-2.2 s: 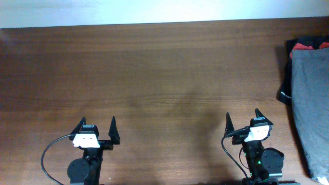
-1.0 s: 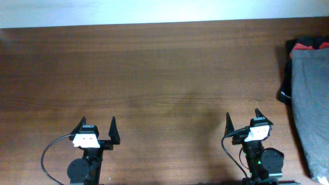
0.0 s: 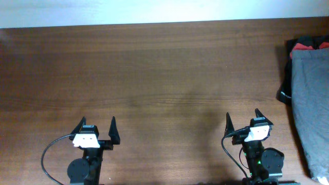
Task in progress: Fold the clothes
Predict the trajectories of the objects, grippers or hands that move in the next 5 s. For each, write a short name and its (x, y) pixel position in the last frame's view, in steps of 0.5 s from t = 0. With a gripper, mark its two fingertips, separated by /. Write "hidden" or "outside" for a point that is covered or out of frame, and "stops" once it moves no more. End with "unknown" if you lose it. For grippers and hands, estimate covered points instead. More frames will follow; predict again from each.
robot's right gripper: (228, 113)/(255, 110) (228, 113)/(255, 110) (228, 113)/(255, 110) (228, 113)/(255, 110) (228, 113)/(255, 109) (212, 123)/(234, 111) (206, 129)/(225, 114) (216, 121)/(240, 105) (240, 69)/(269, 67) (270, 54)/(298, 56) (284, 49)/(312, 50)

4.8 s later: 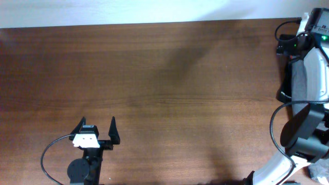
grey shorts: (316, 107) (316, 107) (316, 107) (316, 107) (316, 107) (316, 107) (316, 107) (312, 106) (290, 97) (250, 90) (204, 86)
robot's right gripper: (282, 45)/(311, 48) (285, 59)/(309, 59) (288, 59)/(307, 59) (289, 59)/(306, 59) (291, 59)/(304, 59) (298, 62)/(306, 62) (300, 62)/(300, 62) (291, 49)/(291, 49) (240, 44)/(241, 44) (188, 52)/(188, 52) (136, 73)/(137, 73)

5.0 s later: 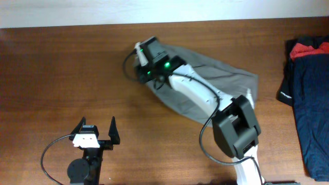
grey shorts: (204, 86) (165, 96) stops
robot's right gripper: (136, 73)/(137, 73) (106, 98)/(115, 91) (141, 77)/(152, 73) (168, 72)/(188, 66) (203, 80)/(231, 77) (214, 95)/(226, 96) (212, 108)/(224, 108) (211, 109)/(218, 109) (215, 96)/(216, 96) (209, 92)/(227, 93) (217, 93)/(229, 94)

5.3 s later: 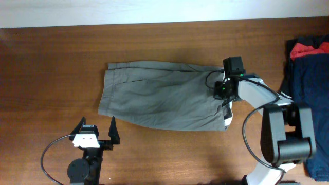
grey shorts: (168, 96) (167, 92) (171, 90) (174, 90) stops
robot's left gripper: (85, 118)/(112, 117) (85, 118)/(112, 117) (85, 118)/(112, 117) (85, 118)/(112, 117) (85, 118)/(112, 117) (85, 118)/(112, 117) (85, 118)/(112, 117) (85, 118)/(112, 117) (85, 118)/(112, 117) (91, 117)/(118, 118) (104, 111)/(131, 124)
robot's right gripper: (218, 94)/(226, 95) (220, 85)/(220, 85) (224, 82)/(224, 82) (218, 83)/(238, 86) (218, 60)/(242, 64) (237, 75)/(268, 79) (269, 84)/(300, 96) (252, 97)/(277, 109) (267, 93)/(291, 108) (273, 94)/(295, 112) (273, 94)/(295, 112)

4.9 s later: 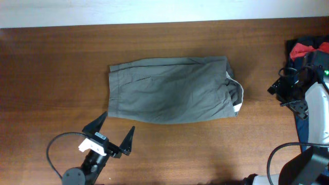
grey shorts: (174, 90) (174, 90) (174, 90) (174, 90) (174, 90) (176, 90) (176, 91) (166, 92) (151, 90) (136, 90) (128, 90)
robot's left gripper: (106, 112)/(132, 125) (100, 96)/(127, 105) (102, 90)/(125, 87) (97, 94)/(115, 88) (107, 98)/(122, 92) (114, 95)/(129, 89) (126, 96)/(129, 95) (115, 99)/(116, 99) (94, 80)/(96, 79) (82, 84)/(84, 84) (72, 73)/(74, 73)

